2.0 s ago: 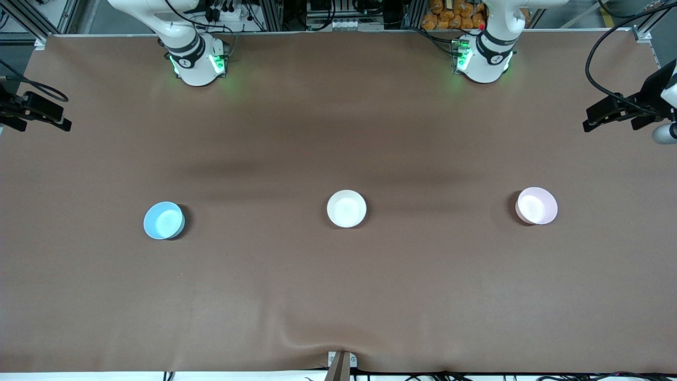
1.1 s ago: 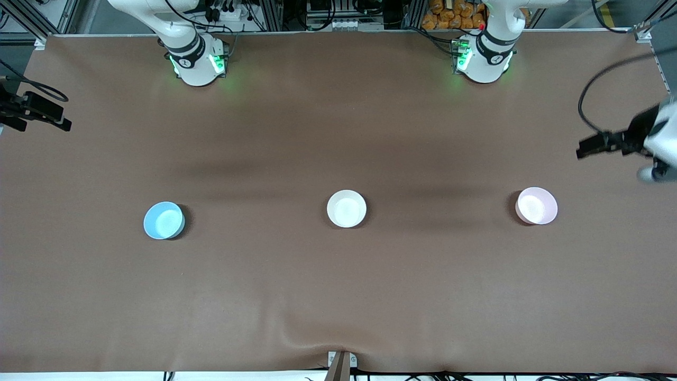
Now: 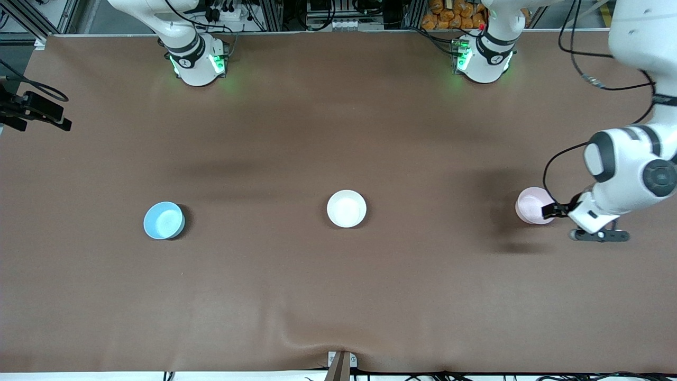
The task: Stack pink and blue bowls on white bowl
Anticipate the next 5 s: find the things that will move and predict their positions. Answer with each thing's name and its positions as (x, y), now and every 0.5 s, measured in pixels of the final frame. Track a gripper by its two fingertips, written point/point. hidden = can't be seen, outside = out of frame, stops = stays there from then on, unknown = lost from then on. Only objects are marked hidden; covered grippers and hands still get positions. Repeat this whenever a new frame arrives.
pink bowl: (536, 206) (536, 206) (536, 206) (497, 212) (457, 217) (418, 222) (389, 218) (361, 213) (344, 210) stops
robot's left gripper: (547, 217)/(578, 217) (549, 211)/(579, 214) (550, 210)/(562, 212) (552, 214)/(553, 215) (509, 226)/(509, 226) (435, 219)/(436, 218) (384, 213)/(385, 213) (359, 207)/(360, 207) (362, 205)/(362, 205) stops
robot's right gripper: (28, 128)/(69, 127) (28, 128)/(69, 127) (28, 128)/(70, 127) (28, 127)/(70, 127) (28, 127)/(70, 127) (28, 127)/(69, 127) (28, 127)/(69, 127) (28, 127)/(69, 127) (28, 128)/(69, 127) (29, 130)/(71, 129) (62, 165)/(101, 163)

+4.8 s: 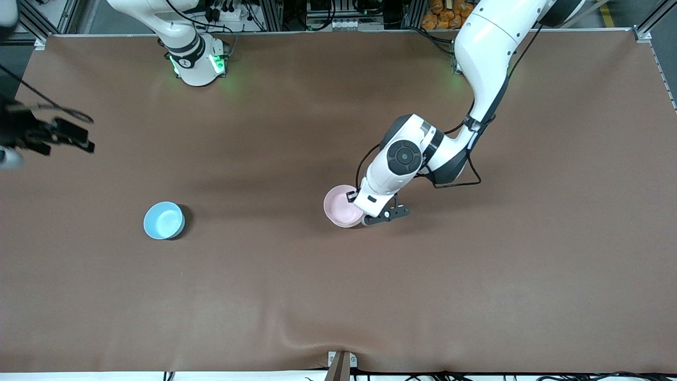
robot's left gripper: (361, 200)/(362, 200) (363, 200)/(364, 200) (361, 204)/(362, 204) (353, 208)/(371, 203) (364, 206)/(393, 198) (389, 202)/(419, 192) (439, 204)/(471, 197) (481, 200)/(517, 194) (520, 179)/(558, 174) (562, 128)/(606, 124) (595, 117)/(641, 115)
robot's right gripper: (52, 151)/(92, 149) (67, 171)/(105, 169) (97, 189)/(131, 188) (103, 199)/(136, 198) (118, 207)/(148, 207) (129, 210)/(157, 212) (130, 218)/(157, 219) (140, 218)/(157, 218) (149, 218)/(150, 218) stops

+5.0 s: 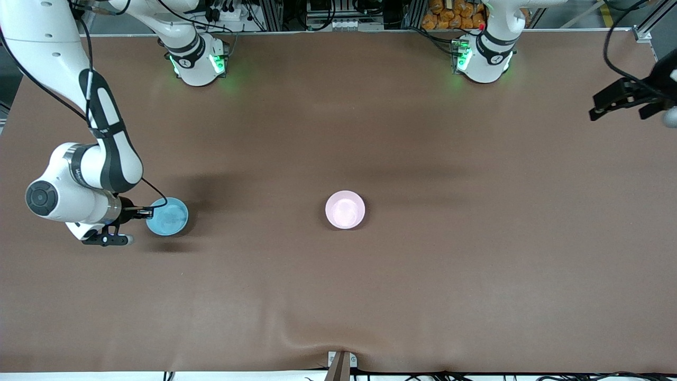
blue bowl: (167, 216) (183, 209) (209, 205) (248, 204) (286, 201) (314, 199) (336, 199) (345, 199) (348, 201) (347, 204) (346, 208)
robot's right gripper: (148, 215)/(149, 215) (159, 208)/(161, 208) (187, 204)/(189, 204) (228, 199)/(229, 199) (269, 191)/(270, 192) (301, 191)/(302, 191) (318, 191)/(319, 191) (329, 191)/(330, 191) (332, 192)/(333, 193) (330, 196)/(331, 196) (321, 197)/(337, 205)

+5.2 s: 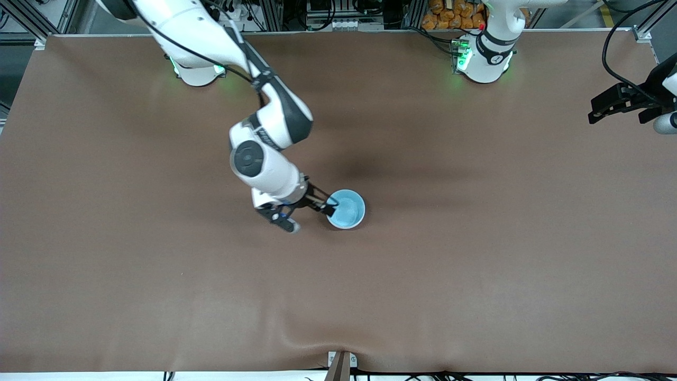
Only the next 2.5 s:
robot's right gripper: (307, 200)/(329, 213) (224, 209)/(252, 216) (161, 203)/(192, 201) (119, 182)/(152, 176) (96, 156)/(132, 152) (72, 137)/(110, 136)

